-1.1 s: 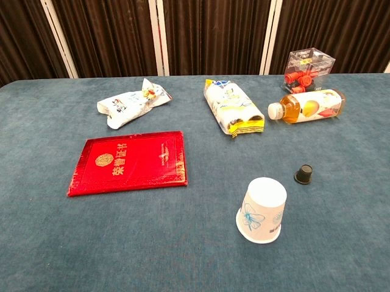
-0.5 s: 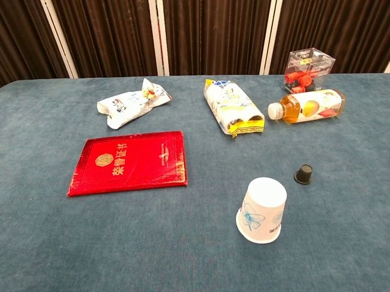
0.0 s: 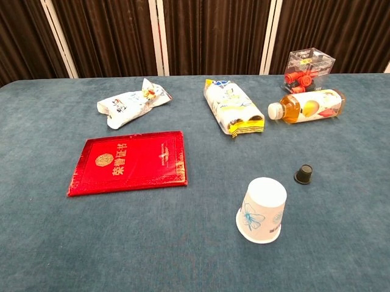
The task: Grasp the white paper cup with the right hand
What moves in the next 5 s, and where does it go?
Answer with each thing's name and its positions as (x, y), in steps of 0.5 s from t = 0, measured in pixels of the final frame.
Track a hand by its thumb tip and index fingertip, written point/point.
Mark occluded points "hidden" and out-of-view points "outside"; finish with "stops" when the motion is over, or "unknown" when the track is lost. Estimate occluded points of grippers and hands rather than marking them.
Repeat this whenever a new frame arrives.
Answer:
white paper cup with blue butterfly print: (261, 210) (261, 210) (261, 210) (261, 210) (267, 216) (282, 210) (302, 177) (314, 164) (317, 168) (313, 169) (313, 169)
right robot hand: outside (369, 194)/(301, 117) (312, 231)/(239, 162) (291, 235)/(226, 176) (275, 234)/(236, 195) (276, 221)/(265, 207) (294, 186)/(285, 174) (304, 171)/(297, 160) (316, 169)/(295, 142) (326, 161)/(288, 112) outside

